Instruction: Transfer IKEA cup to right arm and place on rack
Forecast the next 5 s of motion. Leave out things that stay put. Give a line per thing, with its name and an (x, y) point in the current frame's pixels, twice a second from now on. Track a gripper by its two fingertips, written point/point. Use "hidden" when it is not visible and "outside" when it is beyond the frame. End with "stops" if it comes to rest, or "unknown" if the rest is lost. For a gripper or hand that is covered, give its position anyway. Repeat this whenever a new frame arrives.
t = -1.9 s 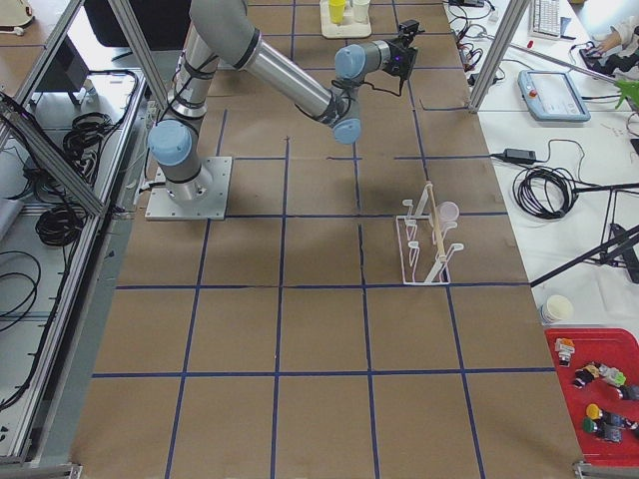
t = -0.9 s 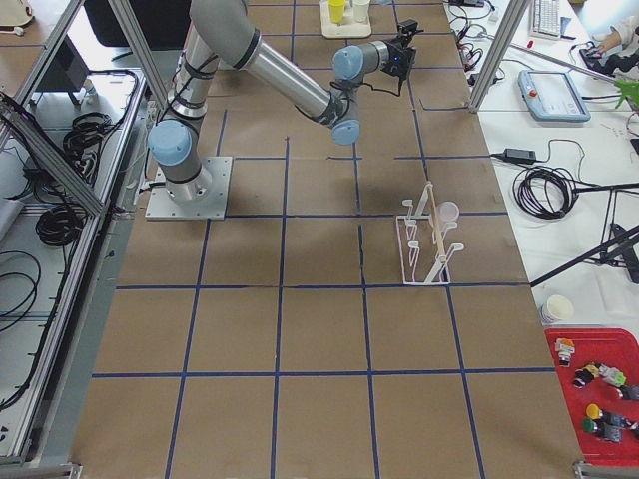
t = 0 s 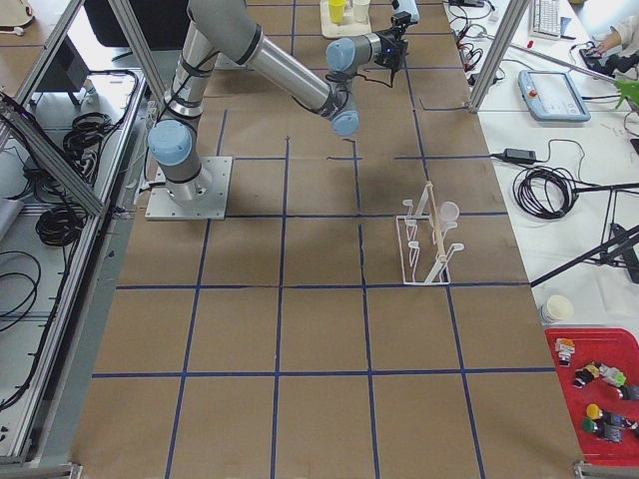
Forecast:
light blue cup: (405, 9) (390, 12) (377, 15) (370, 14) (369, 15) (372, 17) stops
robot's left gripper: (397, 10)/(397, 10) (383, 20)/(383, 20) (361, 15)/(360, 15) (355, 13)/(354, 13) (363, 14)/(362, 14) stops
robot's right gripper: (415, 24)/(407, 52) (415, 18)/(409, 46) (418, 30)/(411, 57) (415, 30)/(407, 55) (406, 24)/(398, 50) (388, 19)/(379, 43) (385, 13)/(376, 37) (384, 16)/(375, 39) (384, 12)/(375, 35) stops

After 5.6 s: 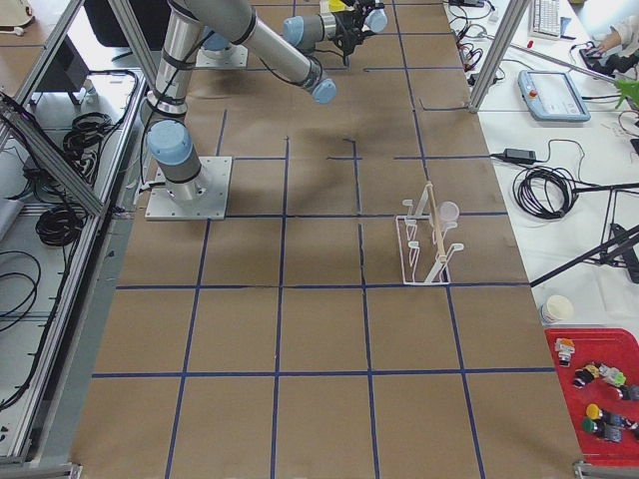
light blue cup: (375, 20) (374, 19) (374, 19) (374, 20) (374, 20) (374, 19) (379, 21) (389, 28) (403, 46) (410, 83) (415, 124)
robot's left gripper: (363, 15)/(363, 15) (363, 15)/(362, 15) (363, 15)/(362, 15) (363, 15)/(362, 15) (364, 14)/(362, 14) (372, 11)/(356, 7) (378, 4)/outside (383, 0)/outside (386, 5)/(385, 4) (384, 8)/(387, 11) (374, 3)/(379, 10)
robot's right gripper: (384, 9)/(376, 32) (381, 7)/(373, 30) (382, 7)/(374, 29) (382, 9)/(376, 27) (381, 8)/(375, 25) (381, 8)/(376, 25) (382, 10)/(377, 27) (397, 15)/(392, 35) (410, 36)/(410, 59) (415, 74)/(421, 95) (418, 113)/(426, 133)

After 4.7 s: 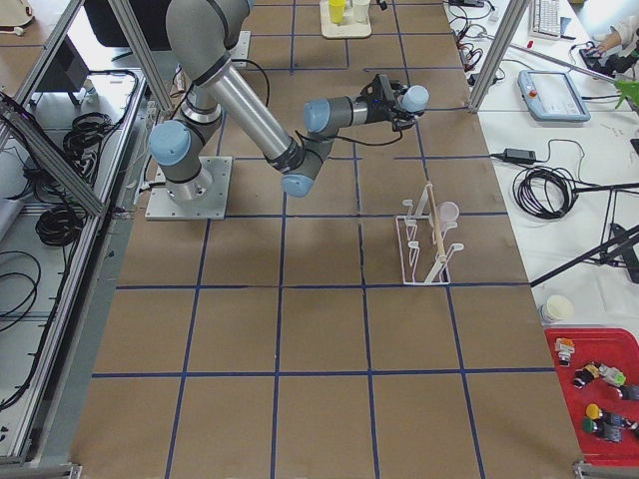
light blue cup: (413, 99) (416, 142) (428, 167) (442, 189) (458, 209) (472, 224) (472, 229) (471, 229) (470, 230) stops
robot's left gripper: (381, 7)/(385, 12) outside/(373, 5) outside outside outside stops
robot's right gripper: (417, 90)/(424, 110) (418, 132)/(427, 152) (430, 182)/(440, 202) (447, 191)/(459, 212) (470, 211)/(482, 232) (474, 219)/(486, 240) (473, 221)/(485, 243) (472, 222)/(484, 243) (470, 221)/(482, 242) stops

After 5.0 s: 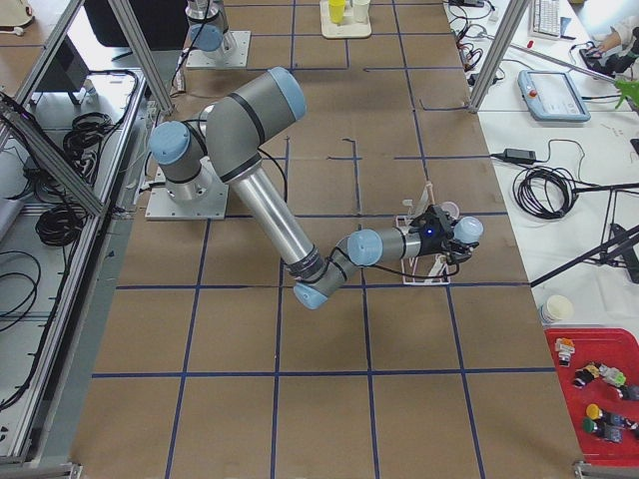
light blue cup: (466, 232) (462, 237) (458, 243) (454, 248) stops
robot's right gripper: (467, 223)/(478, 244) (465, 223)/(476, 244) (461, 220)/(476, 249) (462, 219)/(477, 248) (467, 207)/(482, 238) (458, 180)/(469, 212) (428, 156)/(436, 187) (380, 133)/(385, 165) (354, 110)/(356, 141) (361, 99)/(363, 130) (361, 74)/(365, 99)

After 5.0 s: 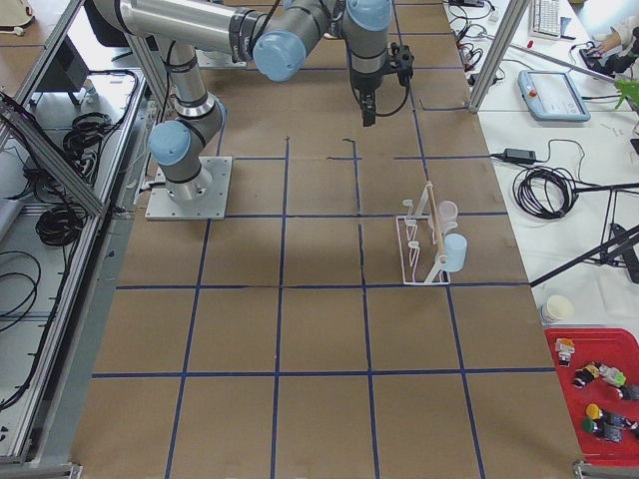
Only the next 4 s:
robot's right gripper: (361, 74)/(365, 99) (345, 49)/(353, 71) (329, 43)/(337, 64) (327, 49)/(328, 69) (320, 58)/(319, 78) stops

